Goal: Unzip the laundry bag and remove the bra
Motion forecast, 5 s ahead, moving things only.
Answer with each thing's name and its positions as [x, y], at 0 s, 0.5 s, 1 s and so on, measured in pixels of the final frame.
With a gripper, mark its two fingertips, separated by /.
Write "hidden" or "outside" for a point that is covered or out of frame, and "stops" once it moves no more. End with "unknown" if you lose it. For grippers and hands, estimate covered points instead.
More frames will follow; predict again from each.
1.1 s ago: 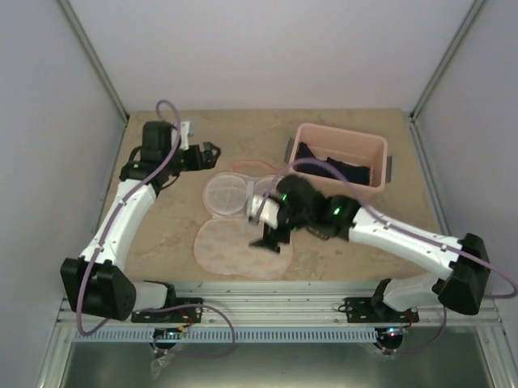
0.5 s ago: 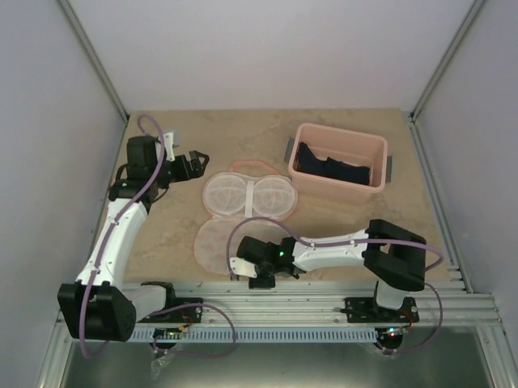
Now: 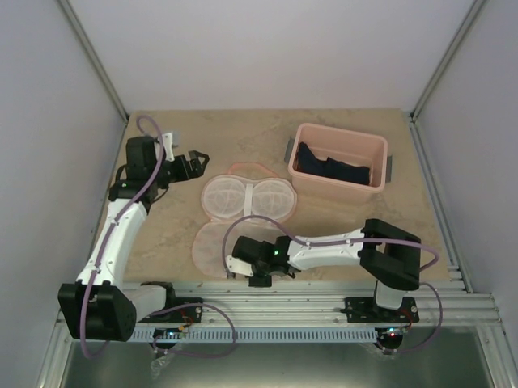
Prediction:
pink patterned laundry bag: [244, 226] [233, 254] [236, 253] [238, 253] [238, 253] [236, 242] [235, 220] [236, 212] stops
robot's left gripper: [184, 162]/[207, 157] [180, 159]/[204, 154] [180, 159]/[204, 154] [180, 159]/[204, 154] [180, 161]/[204, 156] [177, 167]/[200, 160] [177, 167]/[200, 160] [176, 168]/[199, 162] [162, 166]/[189, 162] [152, 181]/[180, 178] [155, 177]/[183, 175]
robot's right gripper: [248, 275]/[248, 275] [228, 281]/[228, 281] [247, 232]/[247, 232] [257, 234]/[261, 227] [247, 227]/[259, 209] [254, 259]/[265, 246] [247, 222]/[259, 208] [245, 182]/[263, 156] [373, 143]/[404, 140] [372, 178]/[402, 177] [369, 177]/[399, 175]

